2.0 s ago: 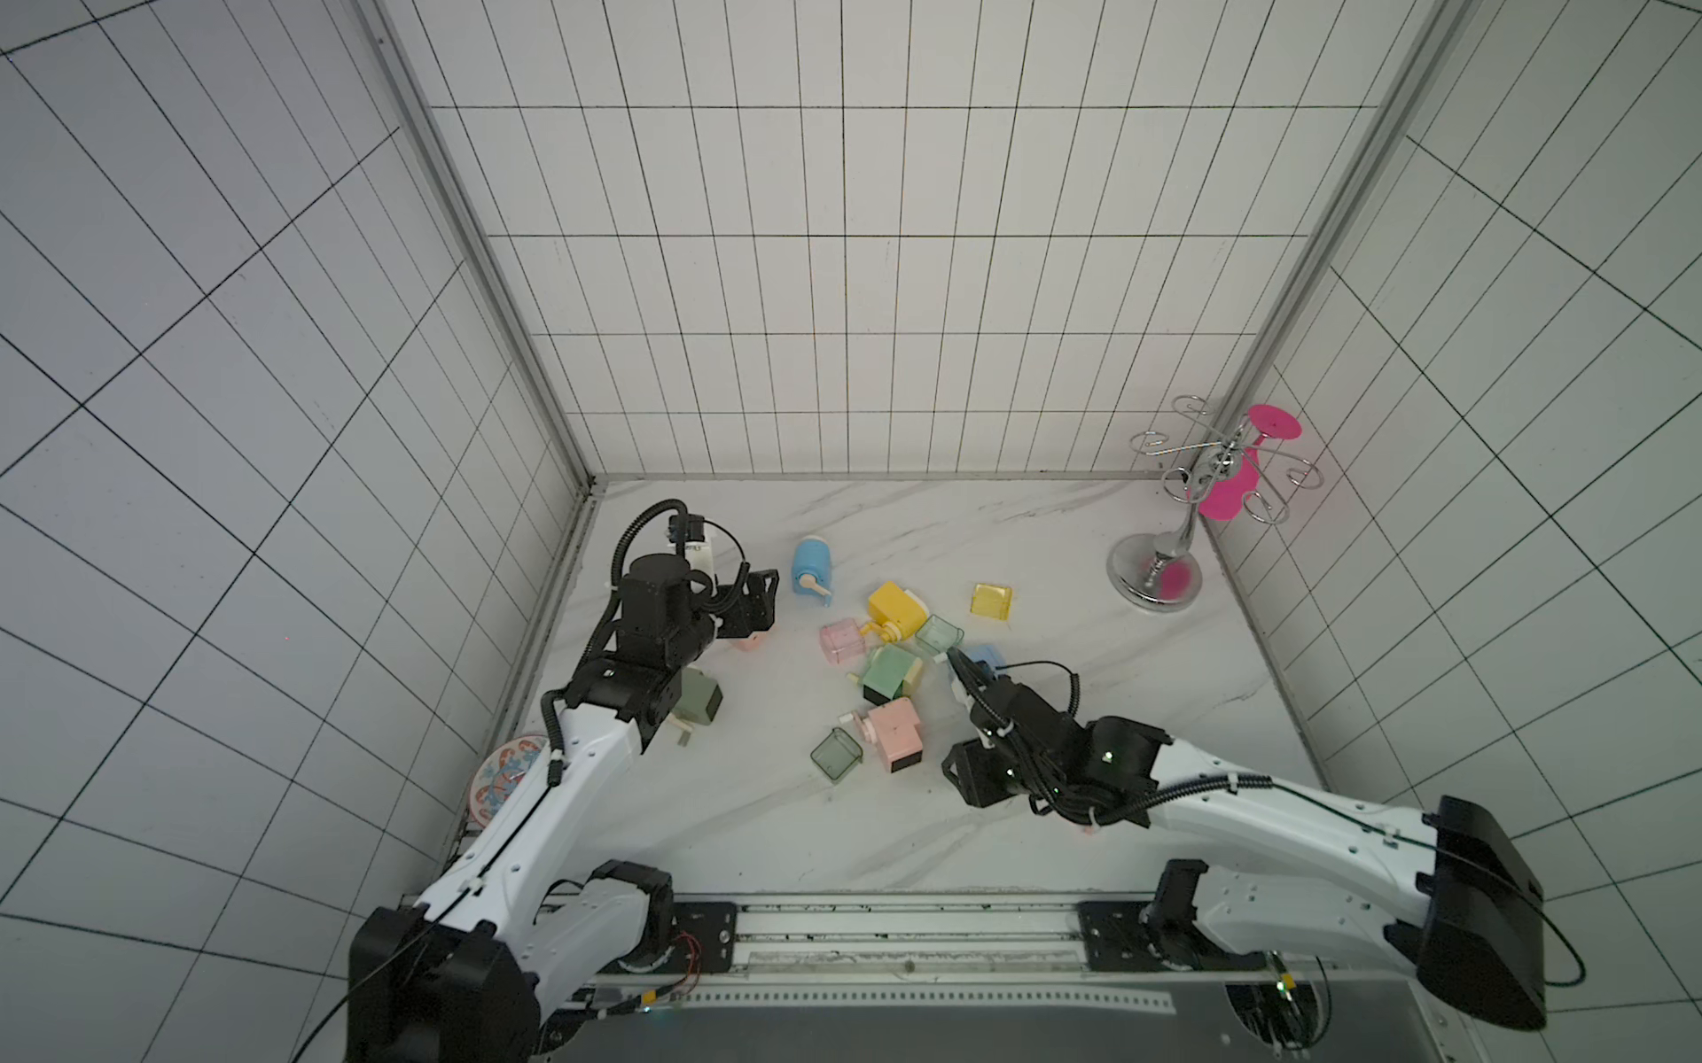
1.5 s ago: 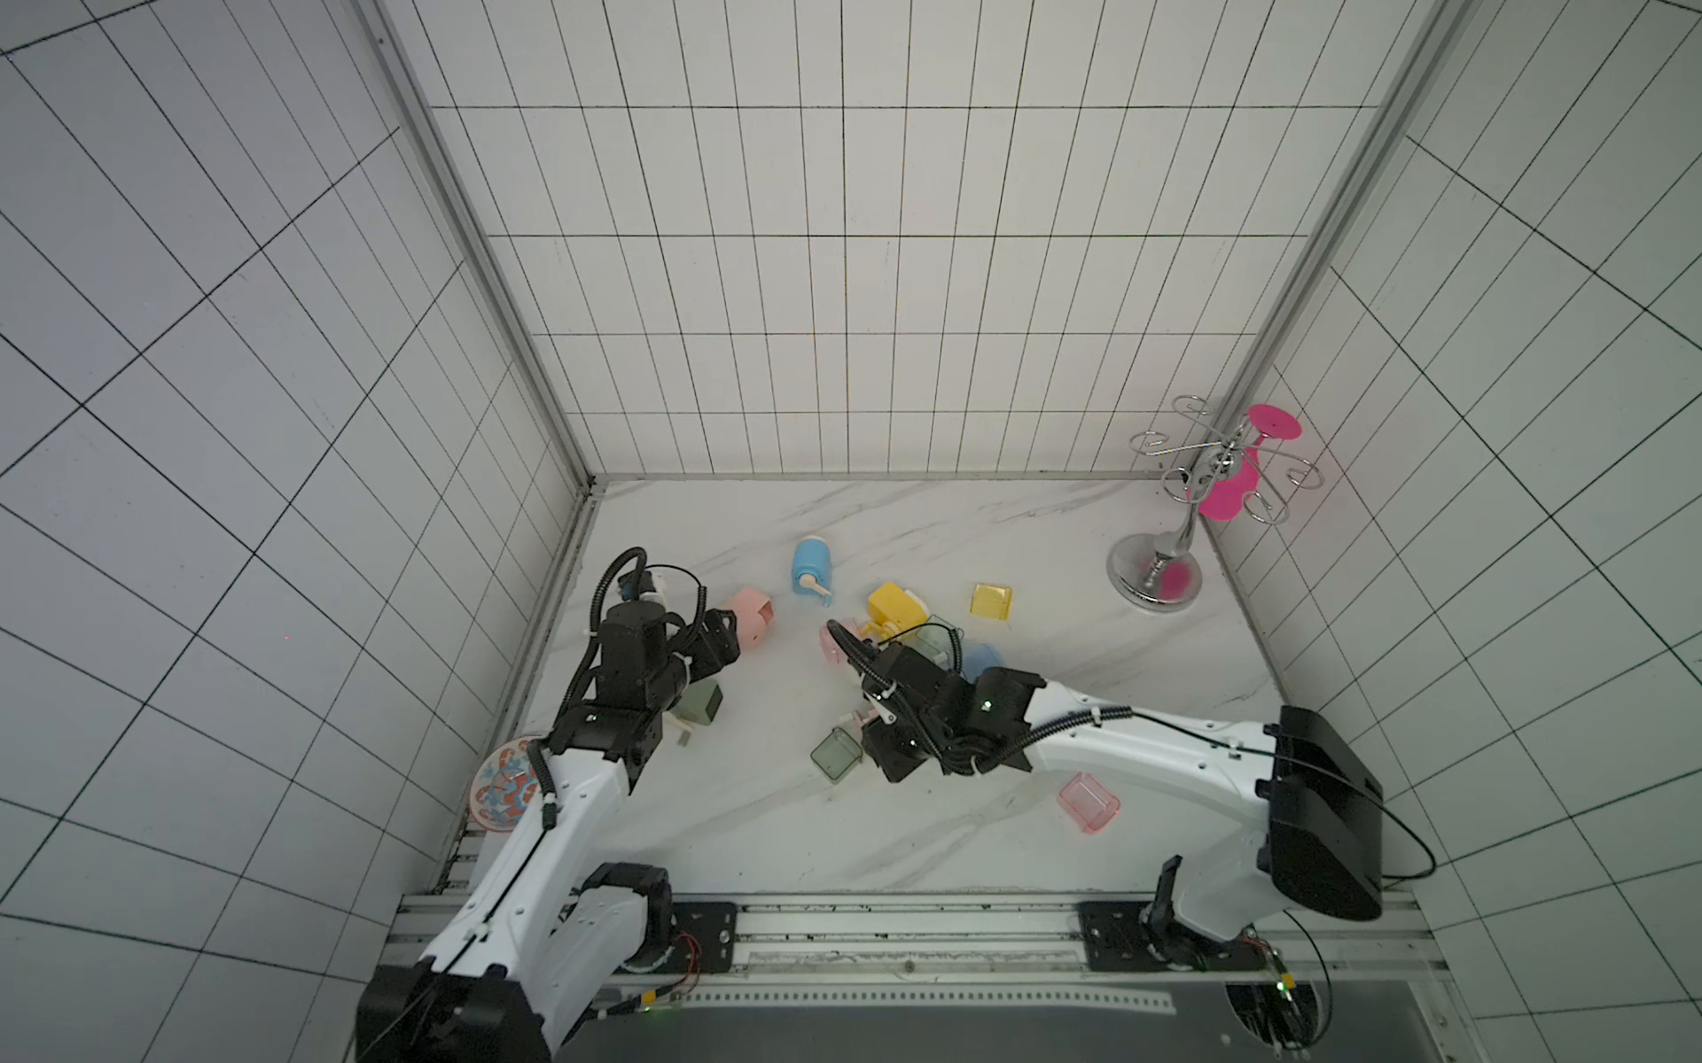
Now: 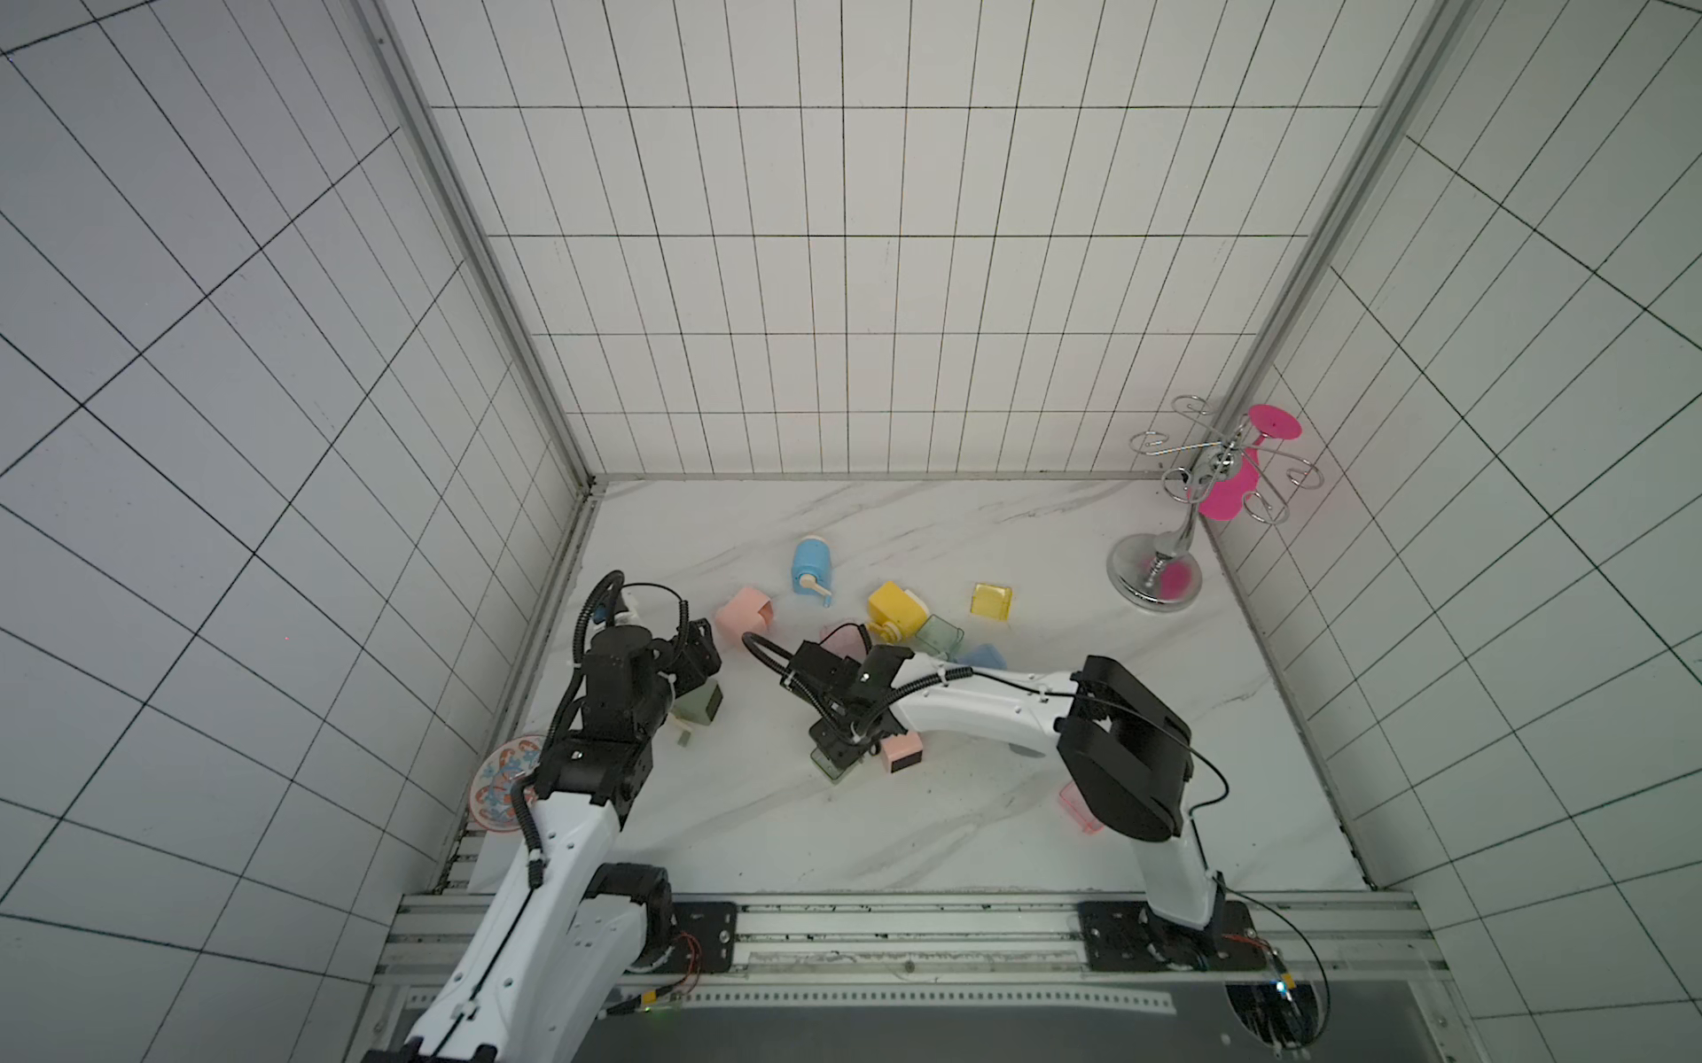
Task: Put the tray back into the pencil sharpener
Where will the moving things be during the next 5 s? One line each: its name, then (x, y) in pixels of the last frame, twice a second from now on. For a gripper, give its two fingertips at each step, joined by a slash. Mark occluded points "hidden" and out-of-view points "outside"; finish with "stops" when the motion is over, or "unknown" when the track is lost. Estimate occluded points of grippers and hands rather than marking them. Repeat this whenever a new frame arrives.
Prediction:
translucent grey-green tray: (835, 755) (826, 758) (865, 773) (973, 795) stops
left gripper: (710, 625)/(718, 664) (709, 622)/(718, 663) (707, 618)/(718, 661) (707, 617)/(718, 659) (713, 622)/(723, 664) (715, 622)/(726, 662) (714, 635)/(726, 668) (715, 654)/(719, 680) (728, 682)/(703, 706) stops
right gripper: (819, 739)/(843, 765) (813, 740)/(838, 770) (856, 754)/(881, 790) (963, 779)/(979, 816) (965, 781)/(981, 819) (976, 776)/(989, 811) (995, 767)/(1006, 805) (1011, 760)/(1019, 800) (1013, 760)/(1022, 801) stops

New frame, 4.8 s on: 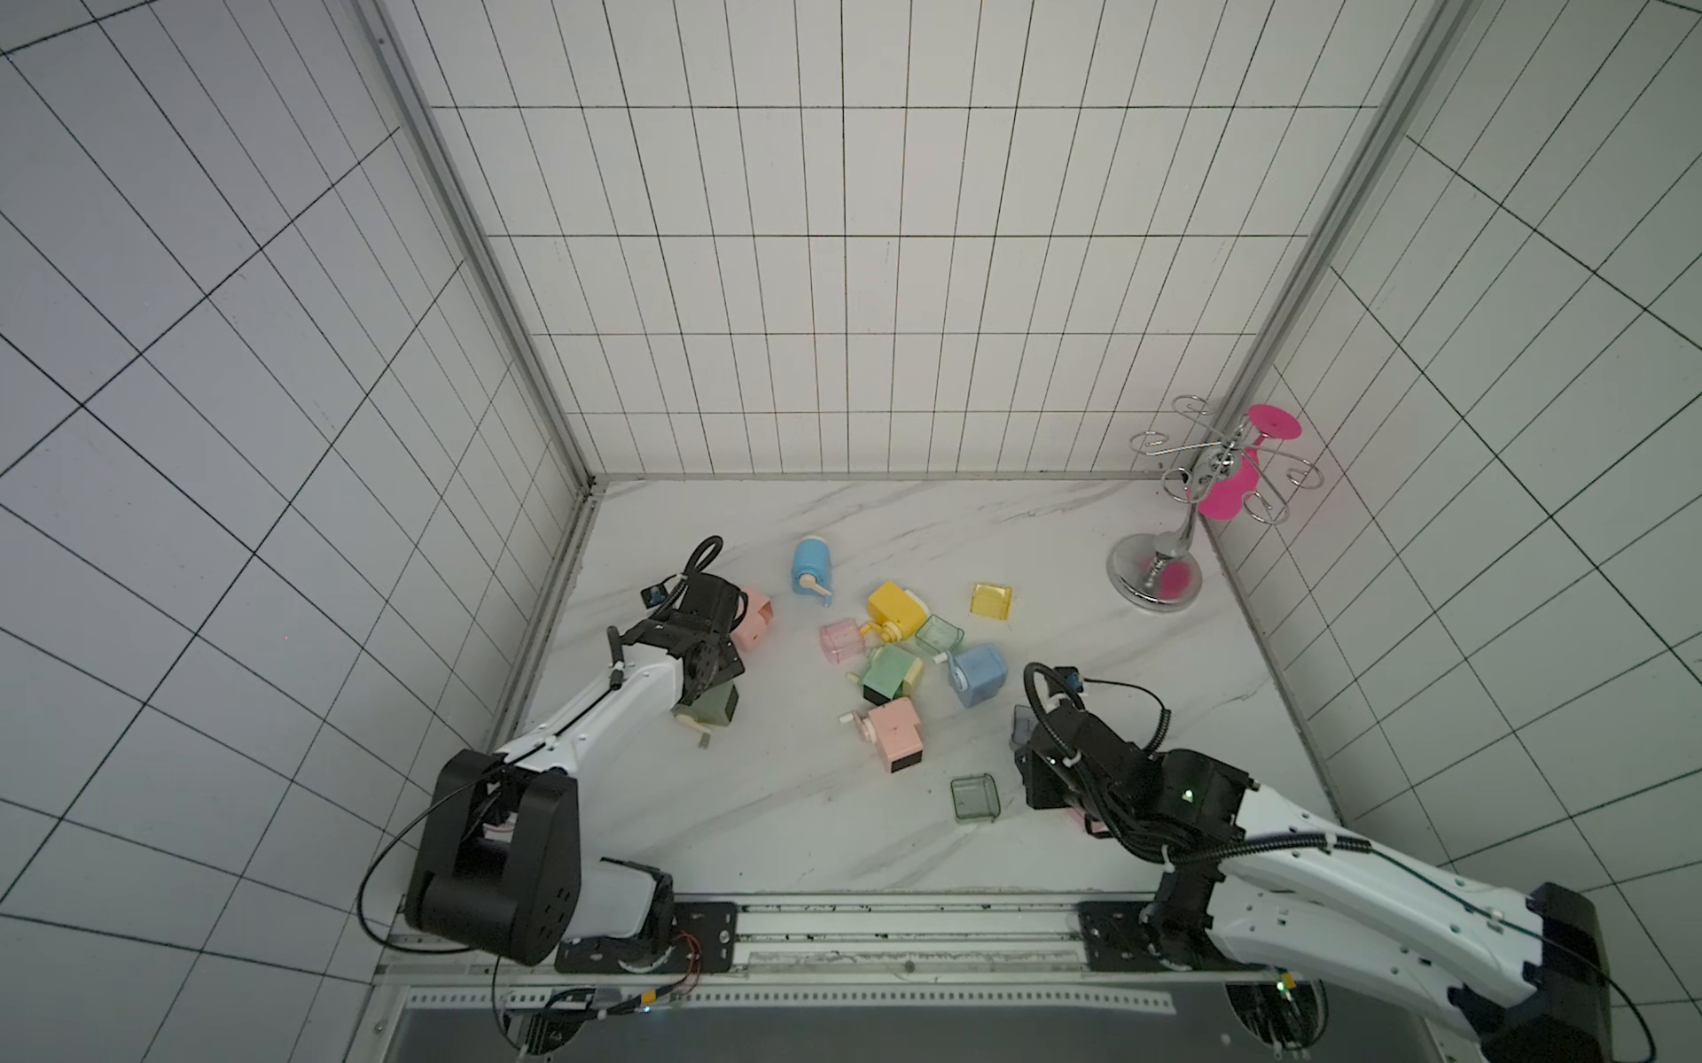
olive green pencil sharpener: (710, 704) (718, 719) (749, 753) (745, 744) (745, 744) (745, 749) (757, 740) (804, 716) (863, 709) (873, 704) (856, 703)
left gripper: (731, 680)/(691, 704) (743, 701)/(705, 719) (761, 718)/(735, 736) (690, 633)/(709, 660) (658, 637)/(677, 664) (652, 638)/(670, 664) (664, 633)/(678, 665) (713, 614)/(710, 667) (817, 662)/(791, 715) (873, 699)/(848, 739) (870, 700)/(853, 736)
right gripper: (1018, 763)/(1032, 805) (1020, 763)/(1033, 808) (984, 769)/(1000, 812) (838, 781)/(867, 828) (749, 779)/(776, 822) (726, 757)/(756, 802) (744, 741)/(769, 788) (809, 702)/(811, 753) (875, 697)/(865, 745) (892, 701)/(876, 746) (880, 702)/(860, 747)

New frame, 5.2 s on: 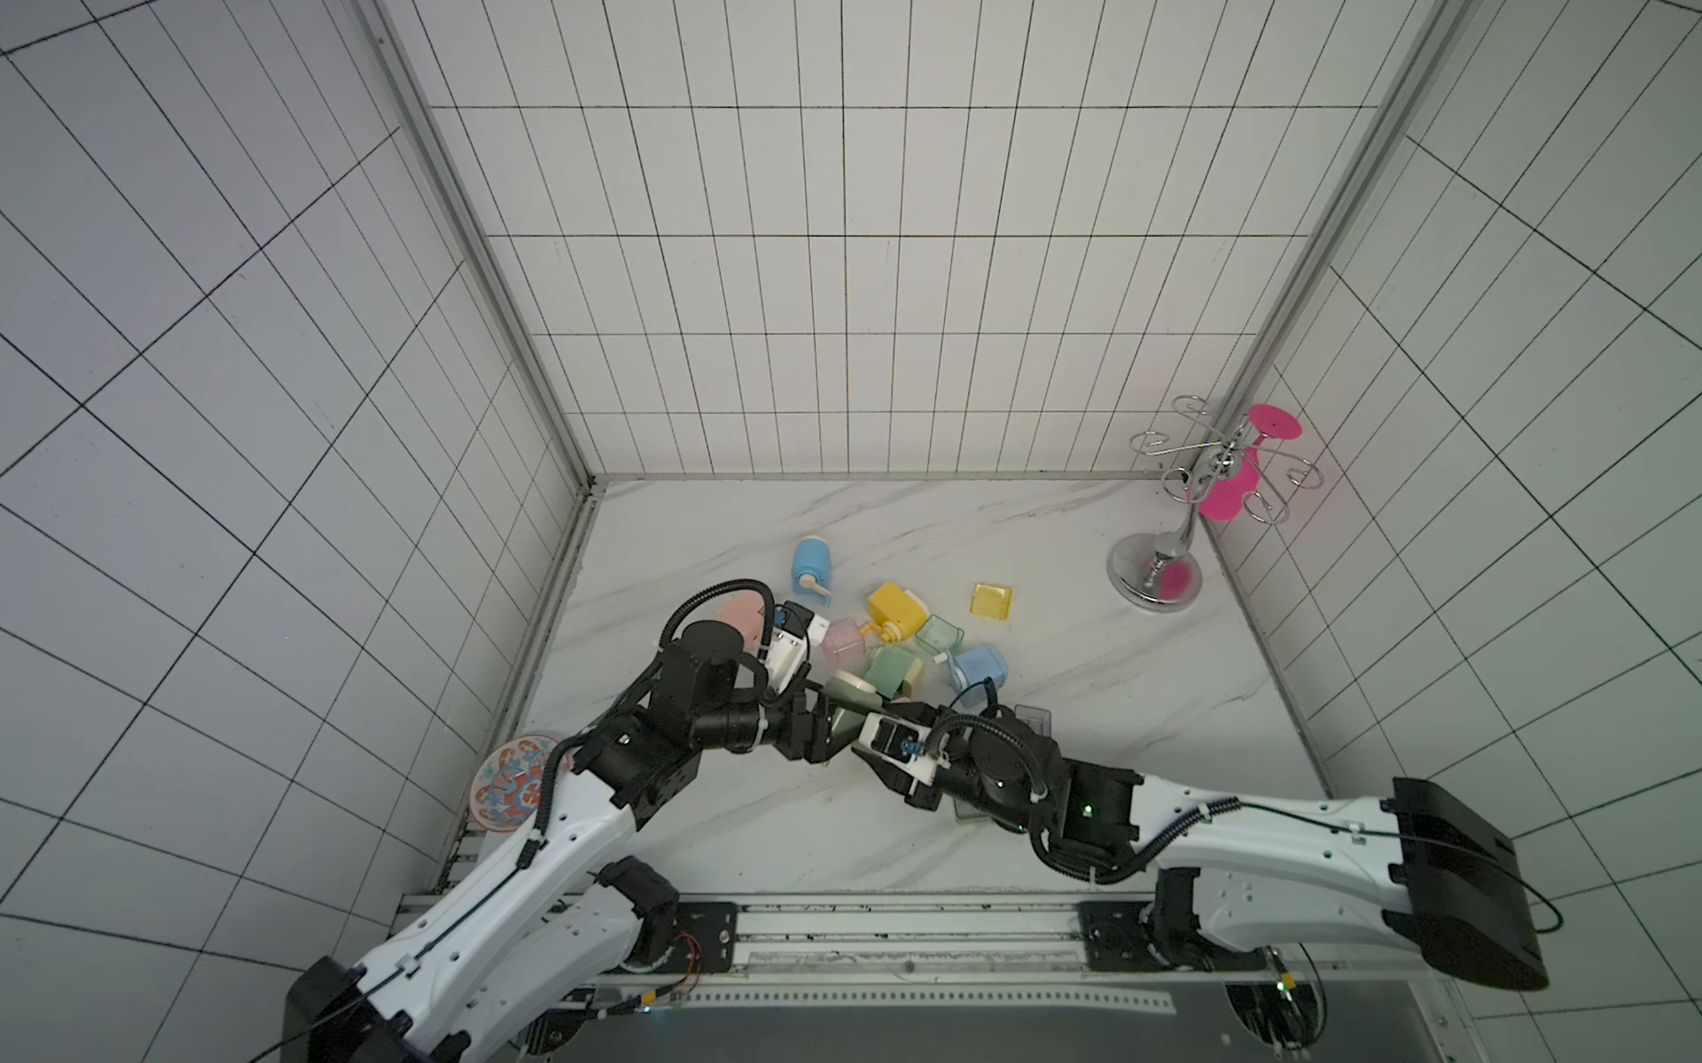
olive green pencil sharpener: (851, 704) (846, 694) (848, 696) (846, 694) (884, 781) (913, 809) (932, 806) (933, 803) (940, 800) stops
left gripper: (867, 699)/(851, 736) (864, 699)/(851, 736) (867, 699)/(851, 736) (869, 703)/(849, 734) (904, 768)/(889, 812) (932, 787)/(917, 838) (950, 784)/(936, 835) (952, 781)/(939, 832) (958, 779)/(945, 830) stops
right gripper: (875, 702)/(854, 747) (875, 696)/(856, 741) (877, 698)/(856, 744) (897, 688)/(863, 755) (965, 743)/(983, 804) (994, 766)/(1013, 817) (994, 777)/(1010, 815) (985, 781)/(1006, 813) (990, 783)/(1010, 813) stops

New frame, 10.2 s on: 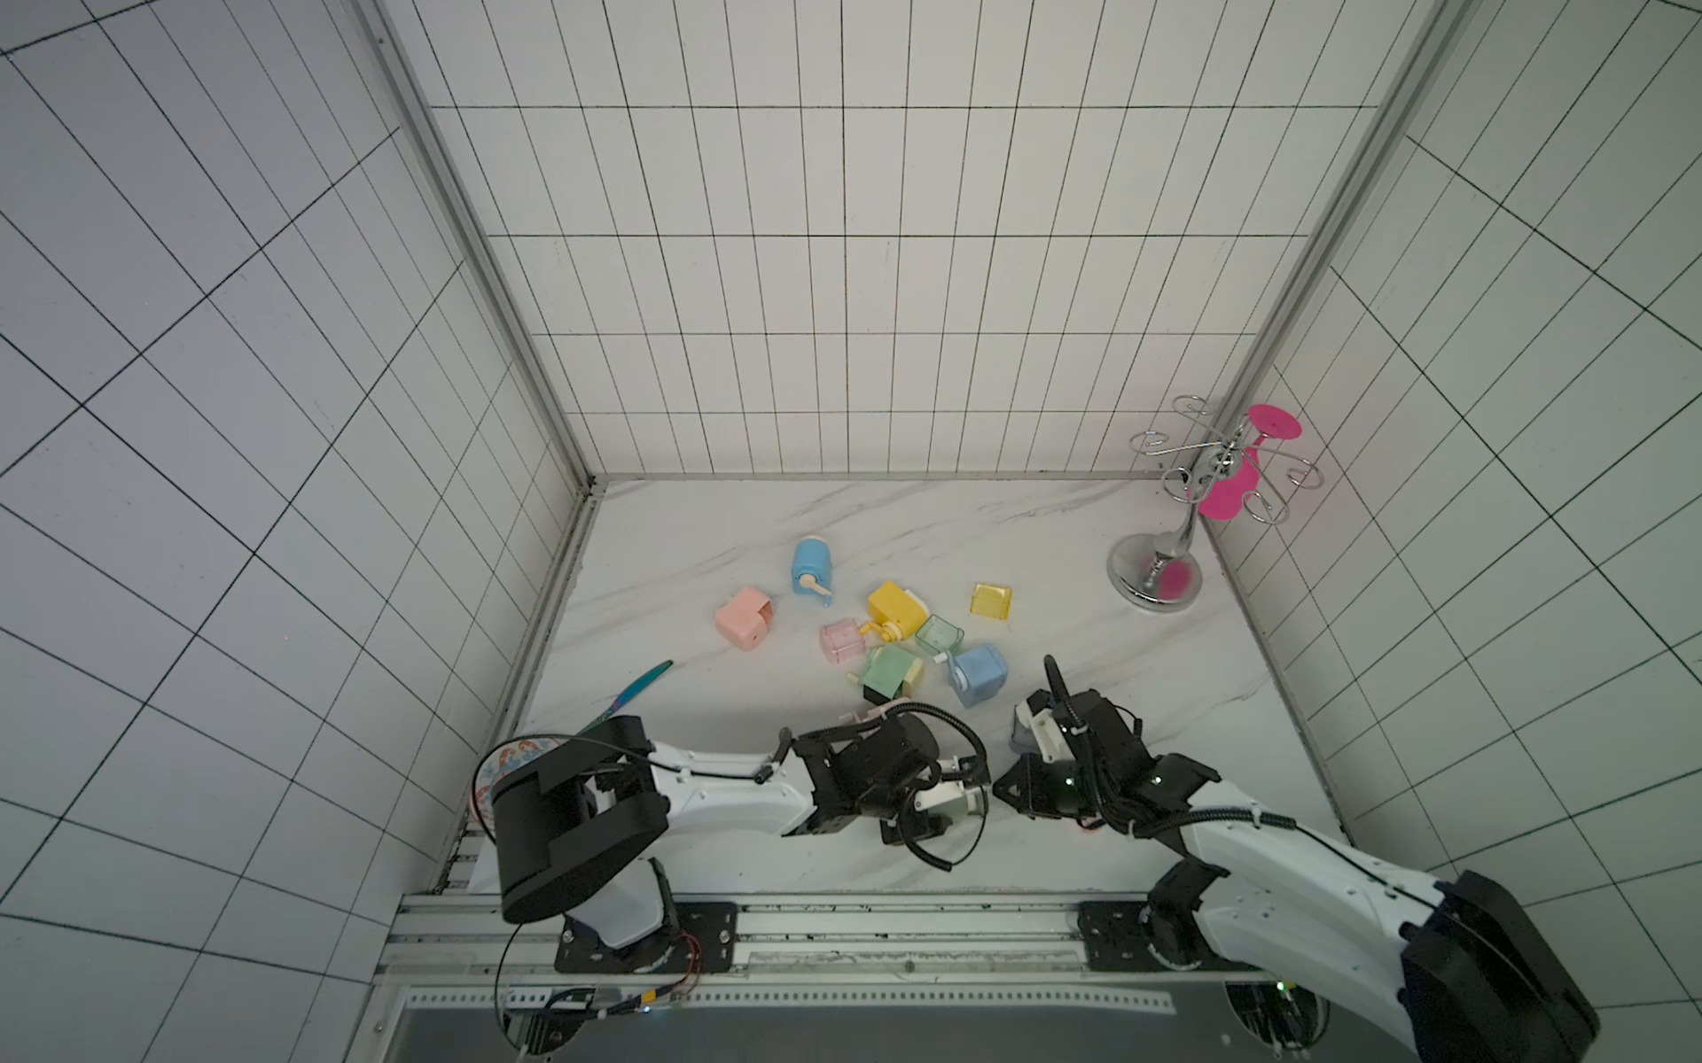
olive green pencil sharpener: (941, 795) (937, 793) (932, 790) (935, 781) (881, 689) (807, 595) (763, 552) (763, 557) (763, 562) stops
left gripper: (960, 773)/(947, 824) (955, 771)/(944, 822) (950, 766)/(944, 817) (951, 755)/(950, 806) (892, 673)/(900, 713) (803, 591)/(830, 611) (746, 556)/(788, 560) (744, 563)/(789, 565) (741, 570)/(789, 570) (736, 579)/(786, 579) (732, 582)/(786, 582)
right gripper: (992, 784)/(1016, 811) (973, 783)/(1001, 810) (966, 774)/(995, 801) (969, 763)/(1003, 796) (1015, 748)/(1041, 795) (1040, 741)/(1061, 795) stops

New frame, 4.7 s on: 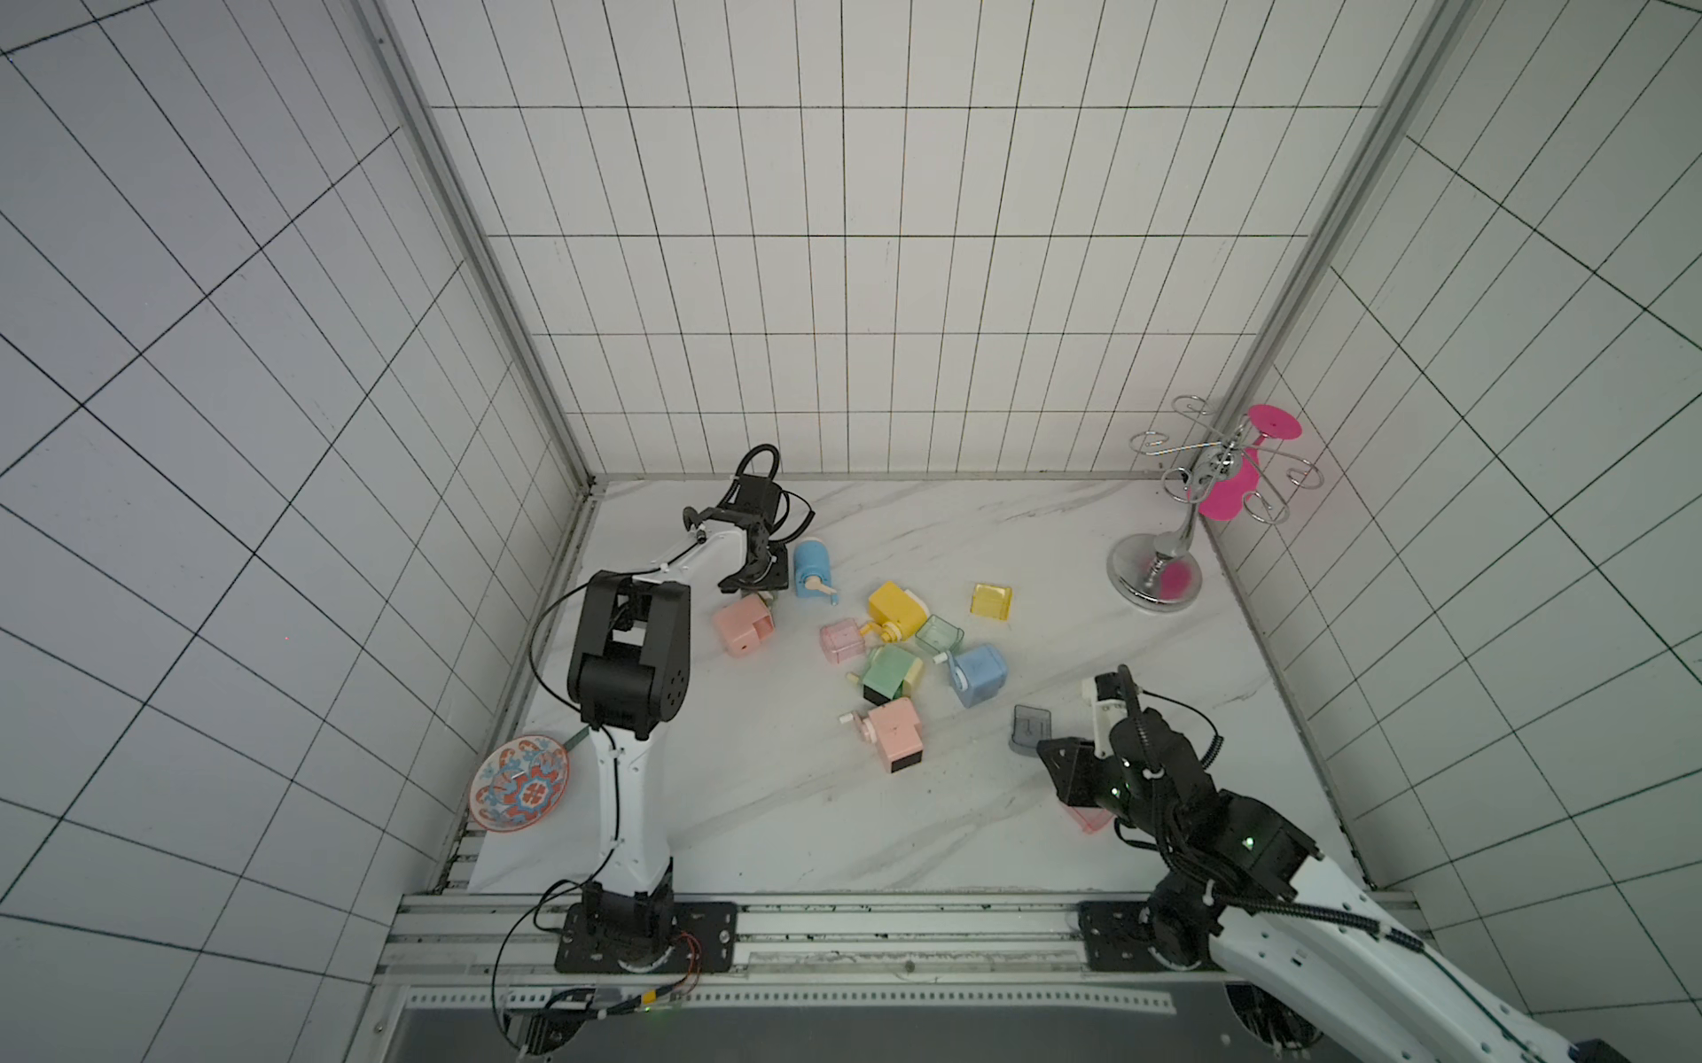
translucent pink tray: (1088, 803) (1088, 803) (1088, 803) (1088, 803) (1088, 803) (1088, 803) hidden hidden (1015, 812) stops
left gripper: (734, 582)/(784, 582) (731, 582)/(787, 582) (723, 577)/(794, 574) (731, 565)/(784, 569) (772, 578)/(781, 609) (800, 600)/(784, 649) (807, 606)/(786, 659) (813, 606)/(789, 659) (828, 615)/(801, 669) (843, 644)/(815, 696) (831, 656)/(810, 707)
right gripper: (1037, 741)/(1061, 797) (1037, 741)/(1061, 797) (1036, 743)/(1061, 799) (1033, 746)/(1061, 802) (1035, 736)/(1053, 790) (1044, 738)/(1051, 786) (1034, 757)/(1041, 802) (1012, 780)/(1020, 822) (980, 777)/(999, 820) (941, 764)/(964, 808) (898, 753)/(916, 799)

